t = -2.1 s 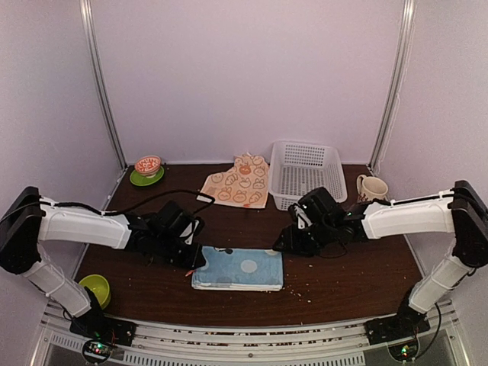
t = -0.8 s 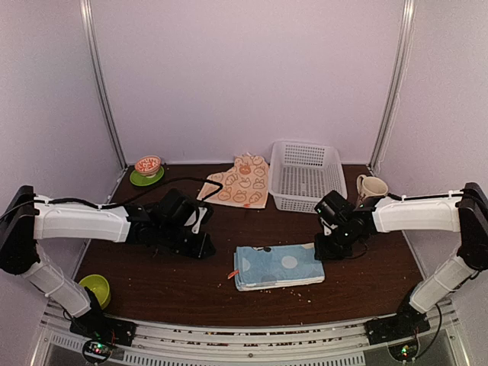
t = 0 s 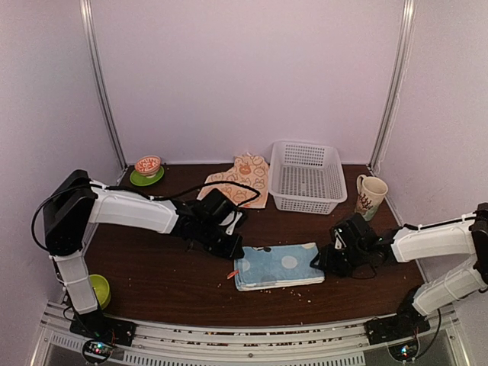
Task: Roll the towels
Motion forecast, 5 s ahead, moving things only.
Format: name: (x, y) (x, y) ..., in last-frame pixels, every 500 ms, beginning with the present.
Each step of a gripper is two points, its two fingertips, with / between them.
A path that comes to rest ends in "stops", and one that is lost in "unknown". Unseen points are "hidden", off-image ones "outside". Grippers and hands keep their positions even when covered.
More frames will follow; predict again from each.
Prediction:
blue polka-dot towel: (279, 267) (284, 265) (286, 264) (284, 266) (282, 267) (279, 267) (276, 268) (274, 268) (272, 268) stops
robot's left gripper: (241, 256)/(243, 256) (239, 261)/(241, 262) (241, 265)/(242, 266) (246, 253)/(248, 253) (253, 258)/(255, 258) (254, 261)/(256, 261) (255, 265)/(255, 265) (255, 265)/(255, 265) (253, 263)/(255, 263) (280, 241)/(281, 241) (290, 247)/(290, 247)
robot's right gripper: (311, 265)/(321, 269) (318, 269)/(319, 269) (322, 256)/(323, 256) (316, 258)/(317, 258) (307, 261)/(311, 260) (303, 264)/(304, 264) (303, 260)/(303, 260) (295, 271)/(297, 270) (279, 277)/(294, 273) (276, 277)/(294, 273) (274, 275)/(291, 272)

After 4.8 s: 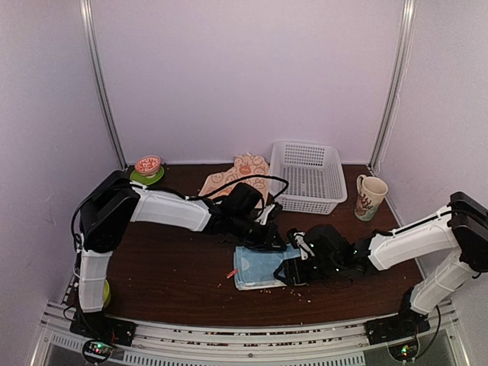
blue polka-dot towel: (269, 268) (269, 268) (269, 268) (269, 268) (269, 268) (269, 268) (269, 267) (275, 267) (299, 266) (295, 268) (291, 271)
robot's left gripper: (285, 249)/(286, 249) (292, 251)/(292, 251) (289, 254)/(289, 254) (289, 255)/(289, 255) (289, 255)/(289, 255) (288, 255)/(289, 255) (288, 256)/(288, 255) (284, 256)/(286, 256) (264, 249)/(271, 248) (255, 256)/(262, 256) (257, 255)/(263, 255)
robot's right gripper: (275, 276)/(292, 272) (274, 276)/(291, 272) (281, 274)/(301, 270) (299, 268)/(314, 271) (294, 277)/(311, 276) (299, 268)/(317, 268) (293, 268)/(305, 272) (295, 268)/(297, 268) (323, 260)/(325, 260) (321, 259)/(322, 258) (312, 267)/(314, 266)

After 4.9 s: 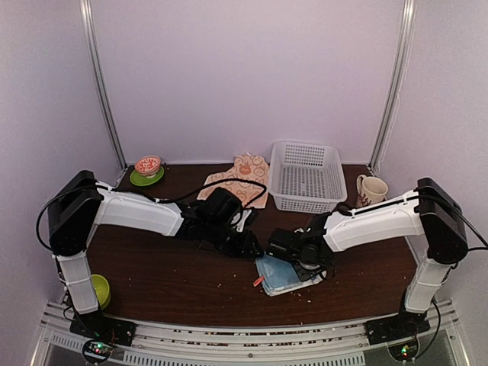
blue polka-dot towel: (289, 271) (298, 271) (292, 273) (287, 274) (282, 274) (279, 274) (277, 274) (276, 274) stops
robot's left gripper: (256, 255)/(263, 255) (262, 251)/(267, 250) (276, 251)/(281, 250) (278, 256)/(282, 255) (278, 261)/(280, 261) (277, 262)/(277, 262) (277, 263)/(277, 263) (276, 263)/(277, 263) (280, 249)/(280, 249) (288, 252)/(288, 252) (288, 255)/(288, 255)
robot's right gripper: (312, 266)/(314, 265) (323, 261)/(325, 260) (319, 264)/(320, 263) (310, 269)/(320, 263) (298, 271)/(310, 264) (293, 270)/(306, 262) (283, 273)/(297, 265) (273, 281)/(291, 272) (269, 281)/(290, 272) (267, 280)/(288, 271) (273, 277)/(295, 268)

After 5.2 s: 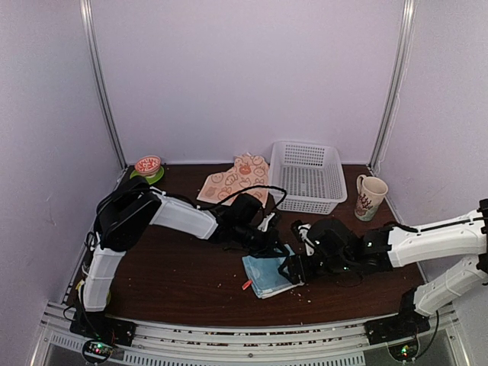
blue polka-dot towel: (273, 272) (273, 272) (272, 271) (281, 272) (298, 270) (301, 269) (301, 269) (300, 270) (298, 270) stops
robot's left gripper: (287, 255)/(287, 255) (287, 255)/(287, 255) (285, 256)/(285, 256) (270, 258)/(270, 258) (271, 257)/(271, 257) (279, 256)/(279, 256) (281, 261)/(281, 261) (282, 263)/(283, 263) stops
robot's right gripper: (280, 270)/(301, 264) (294, 263)/(308, 265) (287, 269)/(291, 269) (303, 264)/(305, 264) (313, 264)/(315, 264) (316, 263)/(318, 263) (317, 262)/(318, 261) (313, 263)/(319, 260) (308, 261)/(310, 260) (310, 262)/(312, 261) (301, 273)/(310, 264)

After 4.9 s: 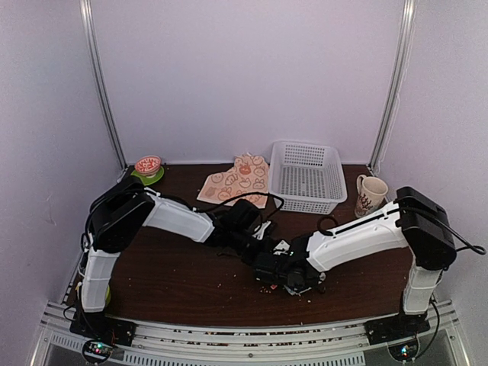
blue polka-dot towel: (297, 272) (294, 273) (290, 274) (287, 275) stops
robot's left gripper: (280, 265)/(280, 265) (280, 265)/(280, 265) (277, 266)/(277, 266) (276, 266)/(276, 266) (266, 264)/(269, 264) (269, 251)/(273, 250) (280, 254)/(284, 252) (277, 257)/(277, 257) (277, 257)/(277, 257) (275, 259)/(275, 259) (265, 260)/(267, 260)
robot's right gripper: (301, 271)/(311, 263) (291, 275)/(303, 266) (285, 281)/(298, 271) (278, 283)/(292, 272) (271, 288)/(287, 277) (269, 290)/(284, 278) (269, 290)/(283, 278) (267, 286)/(286, 271) (287, 265)/(305, 262) (284, 280)/(293, 281) (290, 274)/(293, 273)

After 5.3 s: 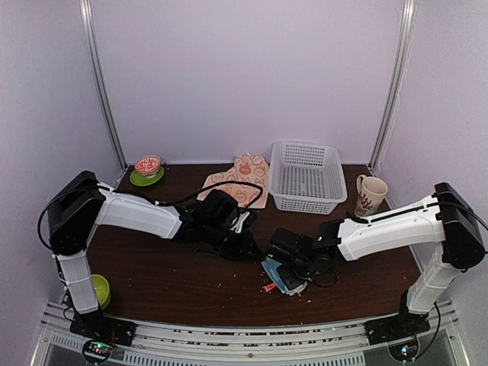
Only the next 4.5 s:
blue polka-dot towel: (284, 274) (284, 274) (283, 273) (283, 272) (281, 271) (278, 269) (278, 270) (279, 271) (276, 271) (274, 272)
robot's left gripper: (261, 258)/(263, 258) (272, 261)/(274, 260) (275, 263)/(275, 263) (275, 264)/(275, 264) (269, 266)/(269, 266) (268, 254)/(268, 254) (274, 259)/(274, 259) (275, 258)/(275, 258) (274, 259)/(274, 259) (272, 261)/(272, 261)
robot's right gripper: (290, 275)/(293, 273) (288, 276)/(291, 275) (276, 283)/(291, 274) (285, 267)/(302, 268) (280, 270)/(287, 271) (275, 271)/(283, 269) (270, 273)/(289, 269) (270, 271)/(296, 273) (262, 275)/(286, 275) (266, 285)/(279, 282)

